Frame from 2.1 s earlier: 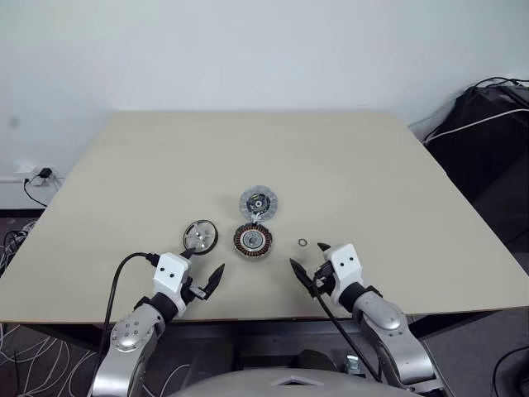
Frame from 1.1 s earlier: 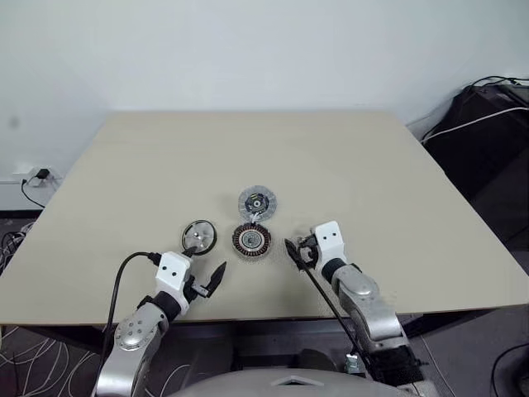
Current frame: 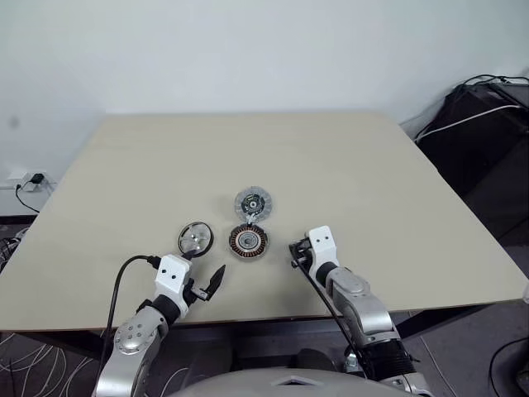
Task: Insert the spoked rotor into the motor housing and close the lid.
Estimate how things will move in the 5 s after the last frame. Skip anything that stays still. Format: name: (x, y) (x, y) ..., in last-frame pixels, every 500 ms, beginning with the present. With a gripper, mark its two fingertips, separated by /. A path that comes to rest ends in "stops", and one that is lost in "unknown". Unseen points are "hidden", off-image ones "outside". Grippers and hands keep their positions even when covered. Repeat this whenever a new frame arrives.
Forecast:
right gripper: (290, 245)/(298, 241) (250, 238)/(253, 235) (244, 240)/(247, 237) (241, 239)/(245, 237) (239, 239)/(244, 237) (241, 239)/(245, 236) (243, 239)/(247, 237) (245, 236)/(249, 234) (247, 233)/(250, 231) (246, 240)/(249, 238) (246, 239)/(249, 237)

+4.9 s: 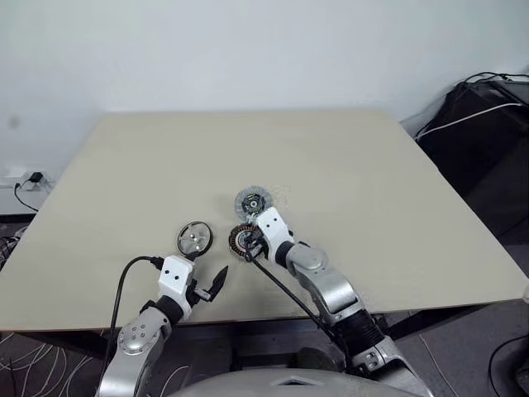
right gripper: (246, 239)/(249, 237) (247, 240)/(250, 238) (241, 223)/(244, 222) (245, 237)/(249, 235) (245, 240)/(248, 238) (242, 235)/(246, 232) (240, 227)/(243, 225) (245, 238)/(248, 236) stops

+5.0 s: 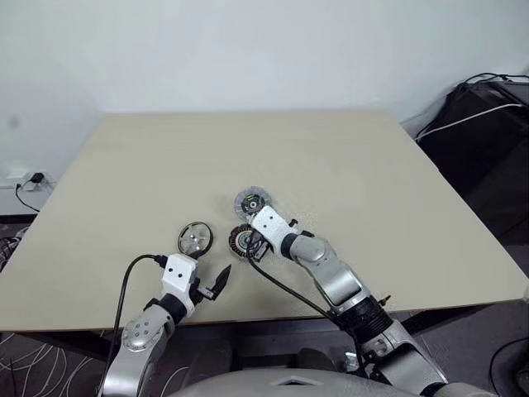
right gripper: (248, 239)/(251, 236) (246, 239)/(250, 236) (245, 239)/(248, 236) (243, 238)/(246, 235) (242, 240)/(246, 236) (242, 241)/(245, 237) (241, 241)/(244, 238) (242, 240)/(246, 237) (241, 242)/(246, 237) (239, 247)/(253, 228) (235, 247)/(252, 225)

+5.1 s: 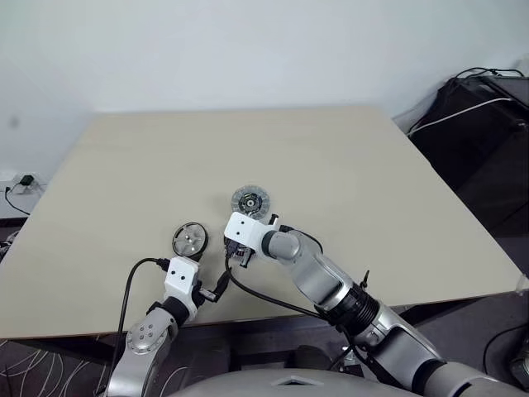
left gripper: (203, 254)/(232, 267) (203, 254)/(232, 267) (203, 254)/(232, 267) (203, 255)/(232, 268) (203, 255)/(232, 268) (203, 255)/(232, 268) (203, 256)/(232, 268) (202, 256)/(232, 269) (202, 257)/(231, 270) (194, 251)/(221, 258) (187, 245)/(210, 246)
right gripper: (234, 246)/(251, 224) (235, 235)/(246, 223) (237, 235)/(242, 231) (237, 237)/(241, 234) (235, 236)/(239, 231) (232, 234)/(238, 228) (231, 238)/(239, 229) (235, 237)/(241, 231) (240, 236)/(243, 232) (250, 232)/(253, 230) (260, 229)/(264, 227)

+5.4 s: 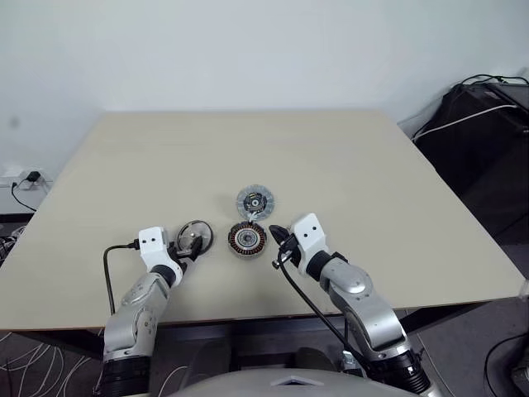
spoked rotor: (195, 237) (195, 235) (191, 231) (187, 225) (237, 221) (245, 231) (250, 235) (249, 237) stops
left gripper: (181, 240)/(201, 237) (181, 239)/(195, 237) (177, 238)/(186, 237) (174, 233)/(179, 233) (224, 226)/(227, 228) (234, 233)/(237, 236) (237, 237)/(241, 241) (241, 225)/(246, 232) (231, 204)/(233, 210) (214, 238)/(223, 242) (218, 250)/(222, 251)
right gripper: (269, 227)/(272, 225) (269, 227)/(272, 225) (269, 228)/(272, 226) (269, 228)/(273, 227) (274, 231)/(278, 228) (277, 231)/(280, 229) (277, 231)/(280, 229) (277, 231)/(280, 229) (277, 232)/(280, 230) (264, 231)/(268, 228) (240, 220)/(243, 218)

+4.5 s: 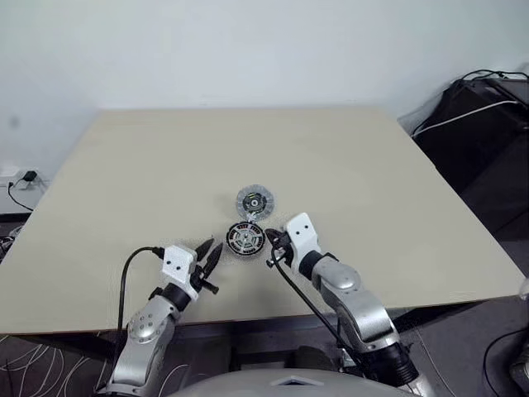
spoked rotor: (246, 238) (246, 239) (244, 239) (244, 239) (245, 238) (246, 238) (253, 235) (272, 235) (282, 244) (260, 245) (248, 246)
motor housing with copper coils: (246, 241) (246, 241) (244, 241) (244, 241) (245, 241) (246, 241) (252, 238) (269, 238) (279, 246) (259, 247) (248, 246)
round lid with circuit board: (255, 203) (255, 203) (253, 203) (253, 203) (254, 203) (254, 203) (265, 203) (294, 211) (312, 232) (292, 226) (274, 226)
left gripper: (214, 238)/(223, 242) (218, 250)/(222, 251) (224, 254)/(228, 254) (229, 250)/(232, 251) (225, 258)/(228, 259) (225, 259)/(228, 261) (229, 257)/(233, 259) (233, 256)/(236, 257) (234, 256)/(237, 258) stops
right gripper: (264, 231)/(268, 228) (240, 220)/(243, 218) (240, 233)/(243, 230) (248, 253)/(255, 237) (250, 253)/(255, 237) (249, 257)/(253, 228) (254, 256)/(263, 222) (266, 253)/(280, 222) (270, 256)/(285, 231) (244, 256)/(255, 228) (221, 230)/(236, 222)

